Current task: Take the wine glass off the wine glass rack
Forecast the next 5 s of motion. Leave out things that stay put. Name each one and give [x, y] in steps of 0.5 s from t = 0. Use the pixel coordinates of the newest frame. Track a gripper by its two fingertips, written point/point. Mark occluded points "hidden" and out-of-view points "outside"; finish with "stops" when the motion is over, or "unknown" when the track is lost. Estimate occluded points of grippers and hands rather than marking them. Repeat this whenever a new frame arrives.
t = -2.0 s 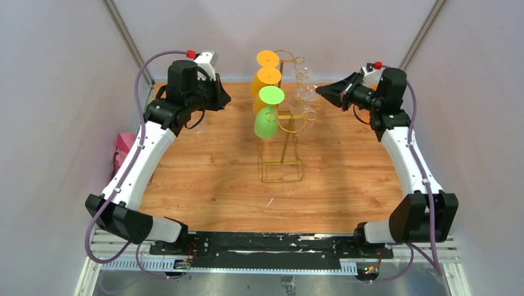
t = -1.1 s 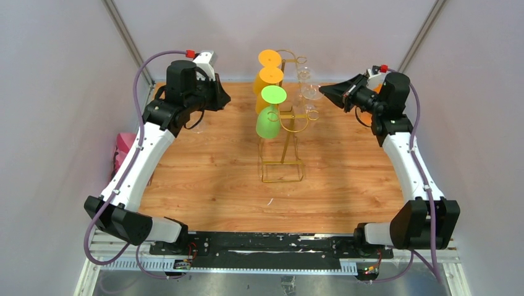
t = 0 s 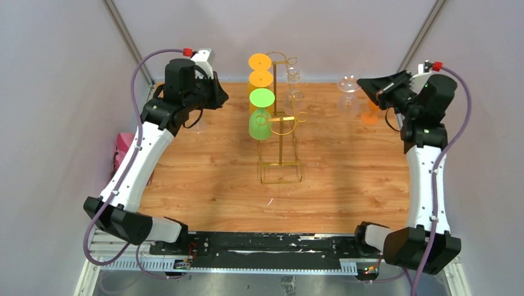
clear wine glass: [348, 97] [360, 25] [319, 30] [291, 48] [288, 54] [273, 62] [258, 70] [223, 47] [132, 64] [159, 113] [168, 121]
robot's left gripper: [227, 95]/[227, 95] [242, 50]/[245, 51] [257, 44]/[255, 50] [258, 43]/[255, 47] [255, 54]/[246, 67] [260, 59]/[251, 71] [241, 80]/[238, 84] [210, 60]/[210, 63] [142, 67]/[146, 65] [166, 107]/[171, 106] [172, 115]/[176, 114]
robot's right gripper: [358, 81]/[358, 81] [384, 16]/[384, 16] [360, 18]/[360, 18] [335, 51]/[335, 51] [332, 50]/[332, 50] [311, 52]/[311, 52] [308, 49]/[307, 49] [325, 60]/[299, 53] [330, 62]/[323, 58] [318, 71]/[319, 72] [317, 70]/[319, 74]

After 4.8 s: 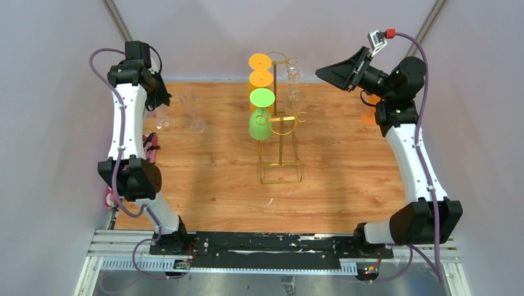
gold wire glass rack: [281, 120] [281, 120] [281, 120] [281, 120] [281, 120] [281, 120] [281, 120] [281, 120] [281, 120] [282, 119] [292, 118]
clear wine glass: [161, 114] [186, 136] [192, 136] [195, 136] stops
yellow-orange wine glass: [260, 78] [260, 78] [260, 78] [260, 78] [260, 78] [260, 78] [260, 78] [260, 78] [260, 78] [262, 78] [271, 78]
robot's left gripper: [165, 106]/[169, 104] [184, 132]/[188, 130] [194, 133]/[197, 132] [194, 131]/[200, 128] [189, 122]/[199, 119] [185, 90]/[195, 88] [193, 81]/[205, 83] [192, 83]/[204, 85] stops
robot's right gripper: [317, 70]/[319, 74] [317, 70]/[319, 74] [317, 72]/[320, 76] [318, 72]/[321, 76] [318, 72]/[320, 76] [316, 72]/[317, 78] [310, 69]/[310, 73] [296, 72]/[297, 76] [296, 75]/[296, 76] [298, 73]/[298, 74] [300, 71]/[301, 73]

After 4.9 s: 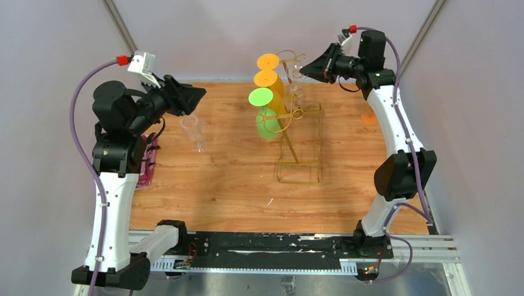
gold wire glass rack: [292, 118] [293, 119] [299, 119] [302, 119] [301, 119] [301, 119] [302, 119] [302, 119] [302, 119] [305, 118] [307, 116]
clear wine glass: [296, 87] [296, 88] [310, 90] [314, 94] [312, 94] [312, 94] [312, 93] [313, 91] [315, 92] [319, 90] [323, 87]
green wine glass: [265, 114] [254, 125] [232, 114] [235, 108] [244, 107] [242, 107] [236, 108] [228, 110] [222, 111] [222, 111] [227, 110]
yellow-orange wine glass: [271, 95] [267, 96] [274, 96] [280, 96] [281, 96] [281, 96] [281, 96] [282, 96] [282, 95] [285, 94] [288, 92]
yellow-orange wine glass: [271, 78] [270, 78] [275, 78] [279, 78] [278, 78] [278, 78] [279, 78] [280, 78] [280, 78] [283, 77] [286, 75]
robot's left gripper: [192, 86]/[205, 88] [193, 87]/[206, 89] [196, 87]/[208, 89] [200, 89]/[211, 90] [201, 89]/[212, 91] stops
robot's right gripper: [300, 71]/[301, 72] [304, 74]/[304, 75] [310, 78]/[314, 84] [319, 77]/[323, 84] [324, 74]/[326, 80] [326, 72]/[327, 75] [324, 75]/[324, 77] [324, 74]/[324, 74] [325, 75]/[325, 75] [332, 72]/[332, 72] [339, 70]/[339, 70]

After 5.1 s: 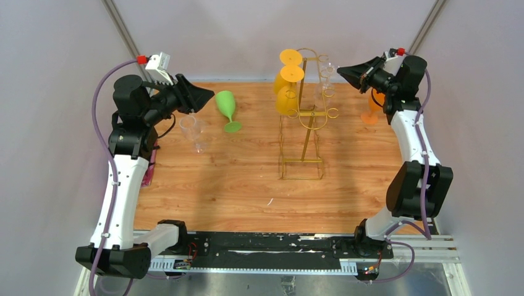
clear wine glass: [324, 87] [327, 82] [354, 74] [350, 45] [314, 42] [294, 47] [292, 50] [292, 53] [291, 59] [287, 63] [274, 69]
robot's left gripper: [204, 90]/[213, 91] [205, 90]/[214, 91] [222, 86]/[231, 86] [244, 68]/[252, 69] [268, 46]/[266, 51] [270, 53]/[262, 60] [270, 55]/[262, 62] [270, 57]/[262, 64] [269, 54]/[261, 62] [268, 56]/[263, 61] [252, 72]/[246, 79]
robot's right gripper: [339, 69]/[339, 69] [341, 67]/[341, 67] [368, 60]/[368, 60] [378, 35]/[378, 35] [343, 38]/[343, 38] [334, 48]/[334, 48] [327, 52]/[327, 52] [327, 57]/[327, 57] [327, 63]/[327, 63] [324, 65]/[324, 65] [312, 65]/[312, 65]

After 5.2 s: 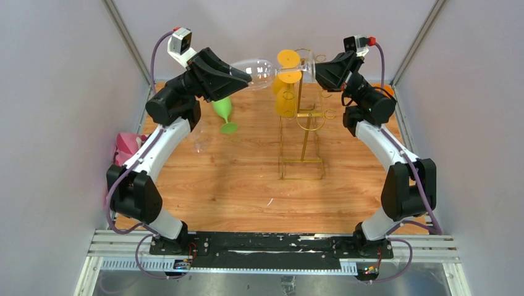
clear wine glass: [267, 73] [258, 69] [188, 34] [163, 110] [154, 114] [160, 111] [170, 116] stops
robot's left gripper: [251, 77]/[247, 81] [248, 76]/[247, 78] [187, 44]/[189, 45] [171, 120]/[174, 119] [151, 114]/[154, 113] [163, 98]/[166, 97] [171, 108]/[173, 107] [174, 110]/[176, 109] [168, 111]/[176, 107] [159, 97]/[169, 92] [197, 61]/[209, 59]
robot's right gripper: [308, 66]/[308, 66] [313, 65]/[304, 67] [342, 65]/[324, 65] [347, 66]/[332, 68] [343, 67]/[330, 70] [338, 66]/[326, 72] stops

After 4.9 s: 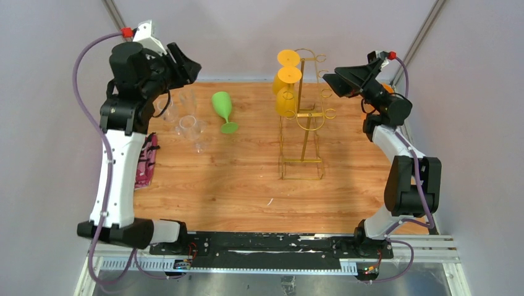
robot's left gripper: [185, 68]/[198, 64] [244, 71]/[250, 66] [268, 67]/[270, 65] [276, 74]/[279, 70] [279, 73]/[282, 70] [280, 72]/[282, 69] [281, 75]/[282, 73] [282, 74]/[282, 74] [282, 76]/[282, 75] [283, 73]/[283, 73] [282, 71]/[282, 70]
robot's right gripper: [336, 68]/[325, 74] [332, 71]/[331, 74] [327, 79]/[330, 84] [330, 80]/[333, 85] [331, 79]/[333, 85] [332, 78]/[334, 84] stops

